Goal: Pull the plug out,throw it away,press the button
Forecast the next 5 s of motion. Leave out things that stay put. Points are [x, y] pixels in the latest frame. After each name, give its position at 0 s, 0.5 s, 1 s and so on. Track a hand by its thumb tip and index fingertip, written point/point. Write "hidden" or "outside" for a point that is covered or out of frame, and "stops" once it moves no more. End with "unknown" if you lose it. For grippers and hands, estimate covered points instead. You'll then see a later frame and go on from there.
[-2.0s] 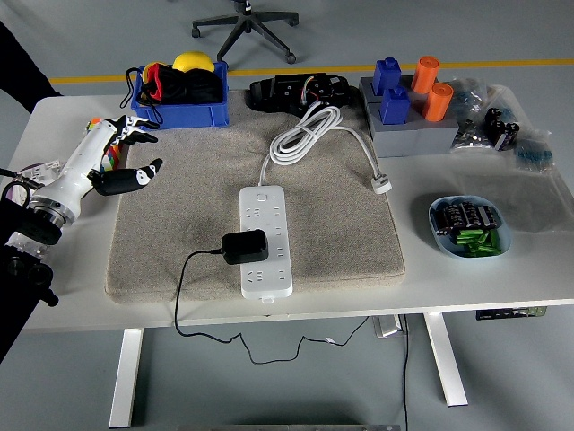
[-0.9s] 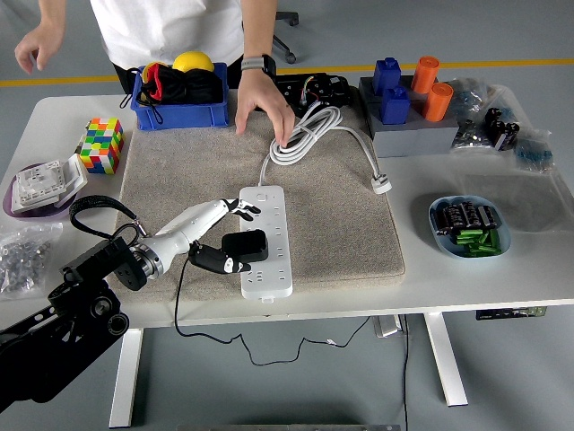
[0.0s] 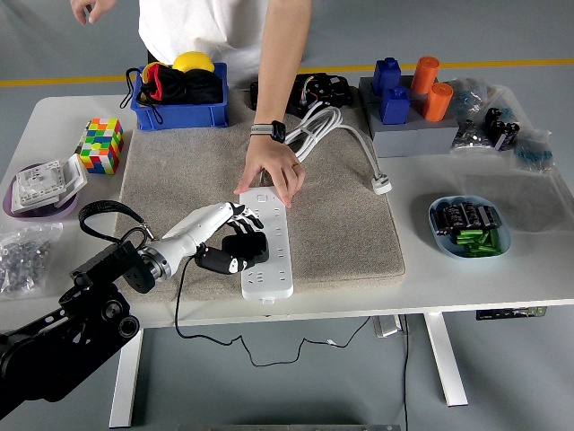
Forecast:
black power adapter plug: [245, 249] [247, 247] [248, 239] [232, 223] [201, 210] [200, 214] [192, 218] stops
white and black robot hand: [252, 263]/[262, 226] [255, 260]/[258, 231] [255, 251]/[256, 224] [239, 234]/[240, 206] [211, 218]/[211, 187] [210, 223]/[211, 192] [210, 221]/[212, 179] [223, 212]/[225, 162] [243, 191]/[252, 164] [247, 181]/[262, 178] [251, 195]/[264, 192]
human hand on the left: [91, 22]/[84, 24] [95, 23]/[88, 26] [100, 27]/[91, 30] [102, 28]/[94, 31] [105, 31]/[97, 33] [104, 33]/[96, 37] [108, 36]/[100, 40] [108, 38]/[101, 41] stops
human hand on the right: [236, 192]/[287, 204] [237, 192]/[287, 204] [237, 193]/[287, 204] [240, 190]/[288, 204] [243, 188]/[289, 204] [255, 185]/[288, 200] stops

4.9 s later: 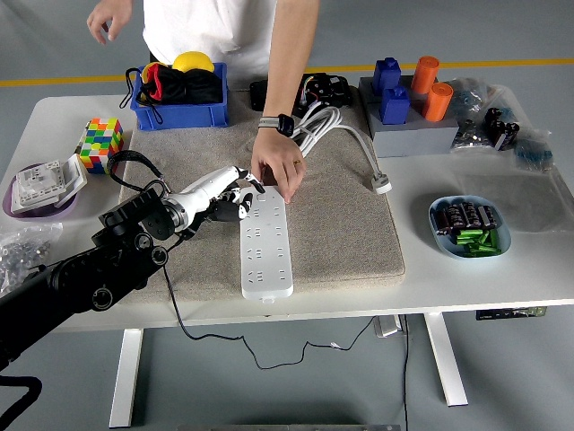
white and black robot hand: [250, 195]/[264, 191] [253, 197]/[265, 194] [254, 196]/[266, 194] [252, 198]/[265, 197] [253, 199]/[266, 198] [259, 188]/[272, 186] [234, 154]/[247, 148] [172, 136]/[162, 100] [128, 139]/[100, 110] [126, 136]/[98, 114] [123, 132]/[94, 109]
human hand on the left: [110, 40]/[104, 44] [110, 40]/[104, 43] [110, 40]/[104, 46] [112, 42]/[105, 46] [113, 44]/[106, 48] [115, 45]/[109, 49] [116, 43]/[109, 48] outside [107, 13]/[96, 12] outside outside
human hand on the right: [255, 185]/[288, 200] [255, 185]/[288, 200] [255, 185]/[288, 200] [255, 185]/[288, 200] [255, 185]/[288, 200] [255, 185]/[288, 200] [254, 185]/[287, 200] [242, 122]/[276, 126] outside outside outside

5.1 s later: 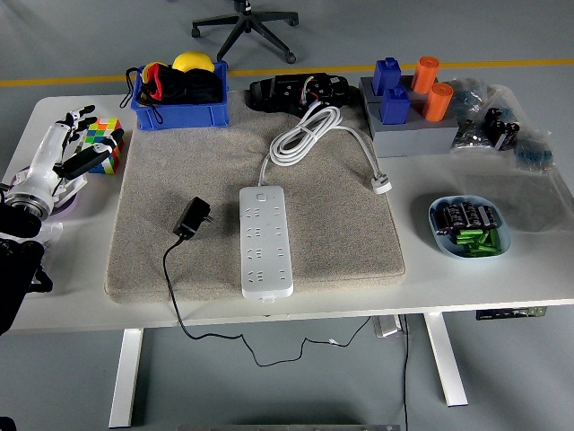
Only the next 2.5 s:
white and black robot hand: [122, 131]/[93, 108] [115, 130]/[85, 107] [112, 132]/[83, 109] [110, 135]/[83, 113] [110, 138]/[84, 116] [112, 138]/[87, 117]

